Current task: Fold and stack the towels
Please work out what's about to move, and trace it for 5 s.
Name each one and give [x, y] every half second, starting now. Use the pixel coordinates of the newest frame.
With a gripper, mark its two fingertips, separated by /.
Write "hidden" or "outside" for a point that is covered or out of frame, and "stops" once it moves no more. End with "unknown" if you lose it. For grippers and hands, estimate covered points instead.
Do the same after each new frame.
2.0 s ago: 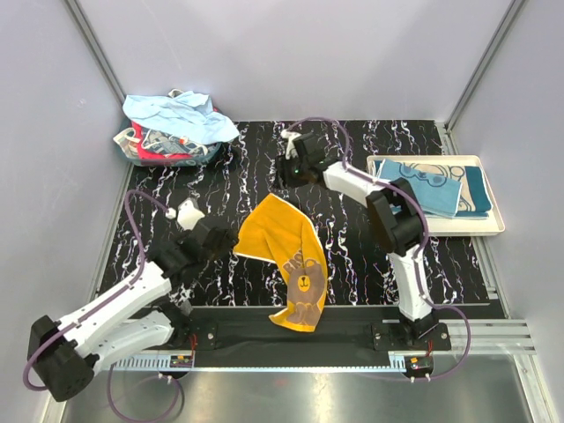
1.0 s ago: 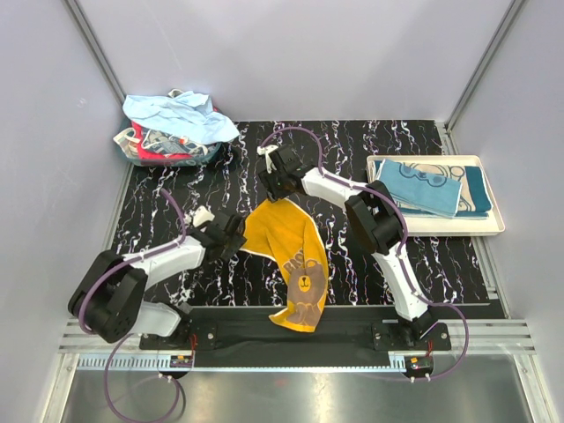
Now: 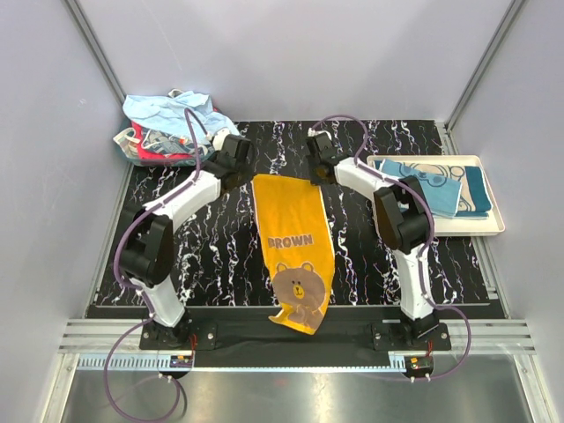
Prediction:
yellow and brown bear towel: [295, 246] [292, 230] [292, 222] [288, 219] [286, 211] [289, 179] [291, 191] [292, 210] [292, 213] stops
robot's left gripper: [246, 176]/[246, 176] [241, 160]/[241, 160] [237, 165]/[237, 165] [214, 166]/[214, 166] [228, 131]/[228, 131] [242, 107]/[242, 107] [247, 140]/[247, 140] [251, 175]/[251, 175] [247, 192]/[247, 192] [249, 210]/[249, 210] [248, 210]/[248, 210]
robot's right gripper: [318, 182]/[318, 182] [325, 158]/[325, 158] [336, 141]/[336, 141] [346, 145]/[346, 145] [329, 128]/[329, 128] [328, 108]/[328, 108] [329, 135]/[329, 135] [333, 178]/[333, 178] [330, 196]/[330, 196] [331, 212]/[331, 212] [330, 210]/[330, 210]

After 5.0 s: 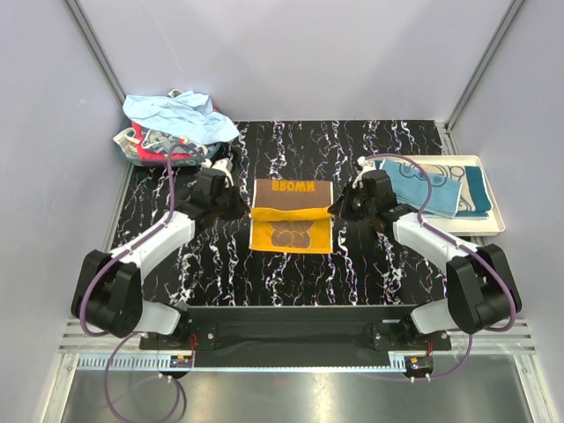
robot's left gripper: [248, 210]/[248, 210] [247, 224]/[247, 224] [249, 229]/[249, 229] [249, 231]/[249, 231] [246, 235]/[248, 235] [243, 234]/[247, 233] [250, 209]/[257, 208] [270, 173]/[274, 172] [266, 181]/[269, 180] [261, 179]/[267, 177] [269, 179]/[274, 177]
robot's right gripper: [330, 210]/[330, 210] [330, 220]/[330, 220] [330, 227]/[330, 227] [330, 232]/[330, 232] [328, 234]/[332, 235] [328, 231]/[335, 232] [328, 220]/[334, 222] [310, 180]/[312, 181] [312, 187]/[313, 188] [308, 186]/[309, 186] [303, 185]/[304, 186]

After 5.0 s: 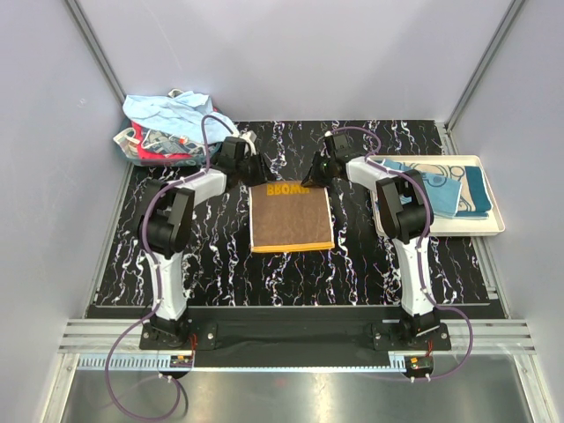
yellow and brown bear towel: [290, 217] [290, 217] [289, 216] [289, 215] [289, 215] [289, 215] [289, 215] [289, 215] [289, 214] [291, 208] [293, 205]
robot's left gripper: [269, 180]/[274, 178] [255, 187]/[260, 185] [251, 185]/[256, 184] [251, 185]/[255, 184] [253, 179]/[259, 177] [243, 176]/[251, 174] [244, 187]/[253, 184] [246, 186]/[254, 184] [250, 184]/[253, 183] [252, 180]/[252, 180] [252, 173]/[252, 173]
robot's right gripper: [303, 185]/[304, 186] [303, 185]/[305, 186] [307, 185]/[309, 186] [329, 183]/[331, 184] [329, 182]/[332, 184] [328, 181]/[332, 183] [322, 181]/[327, 183] [321, 179]/[325, 181] [322, 180]/[323, 181] [325, 176]/[325, 176] [330, 167]/[330, 167]

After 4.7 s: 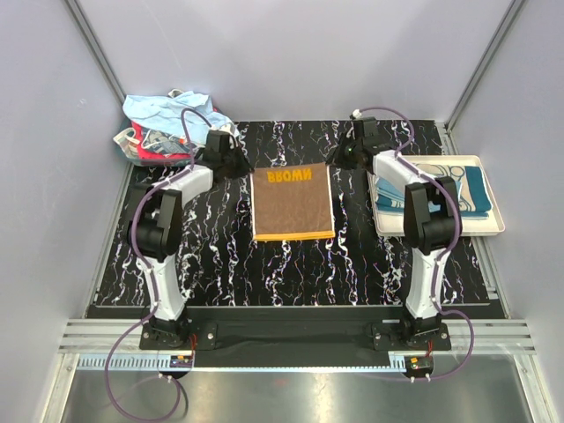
yellow and brown bear towel: [293, 202] [294, 207] [295, 212] [294, 214] [294, 215] [294, 216] [294, 217] [294, 217] [295, 219] [295, 223] [293, 225]
robot's left gripper: [252, 170]/[252, 170] [255, 192]/[255, 192] [258, 200]/[258, 200] [256, 208]/[256, 208] [256, 215]/[256, 215] [256, 218]/[256, 218] [254, 223]/[256, 222] [249, 212]/[257, 211] [265, 217]/[270, 216] [261, 233]/[266, 232] [260, 222]/[265, 222]
robot's right gripper: [328, 164]/[328, 164] [332, 187]/[332, 187] [334, 196]/[334, 196] [335, 205]/[335, 205] [334, 212]/[334, 212] [335, 214]/[335, 214] [335, 215]/[335, 215] [340, 212]/[344, 214] [327, 211]/[331, 212] [329, 225]/[332, 226] [329, 228]/[334, 229]

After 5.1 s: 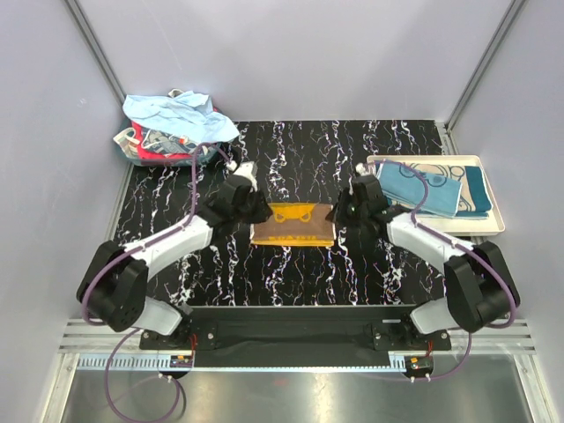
yellow and brown bear towel: [293, 225] [294, 226] [296, 226] [295, 226] [294, 227] [296, 227] [309, 228] [338, 205] [363, 182] [377, 164] [392, 169]
robot's left gripper: [267, 213]/[271, 212] [287, 237]/[289, 237] [287, 238]/[289, 238] [290, 234]/[292, 234] [321, 229]/[323, 229] [324, 243]/[326, 243] [320, 225]/[322, 225] [264, 204]/[267, 204] [252, 216]/[256, 217] [252, 221]/[256, 222] [254, 224]/[257, 225]
robot's right gripper: [327, 218]/[332, 220] [310, 214]/[314, 215] [331, 207]/[335, 209] [337, 218]/[345, 222] [333, 224]/[343, 229] [328, 226]/[335, 228] [343, 227]/[343, 227] [366, 194]/[366, 194] [382, 150]/[382, 150] [393, 136]/[393, 136] [426, 142]/[426, 142]

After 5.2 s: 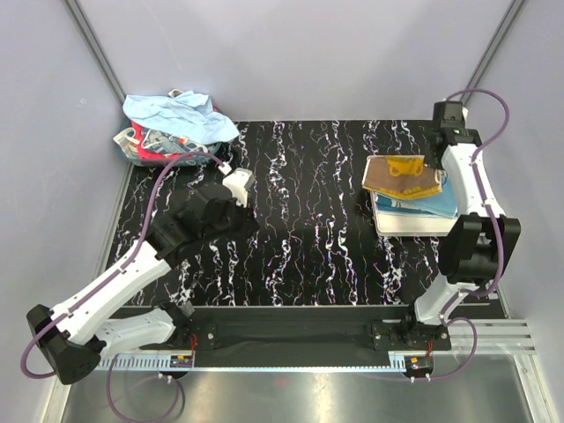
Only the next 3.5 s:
yellow and brown bear towel: [402, 178] [406, 179] [411, 179] [413, 182] stops
robot's right gripper: [438, 167]/[438, 167] [442, 173]/[442, 173] [452, 176]/[452, 176] [451, 188]/[451, 188] [442, 186]/[458, 194] [440, 171]/[466, 188] [345, 177]/[373, 183] [330, 187]/[358, 191]

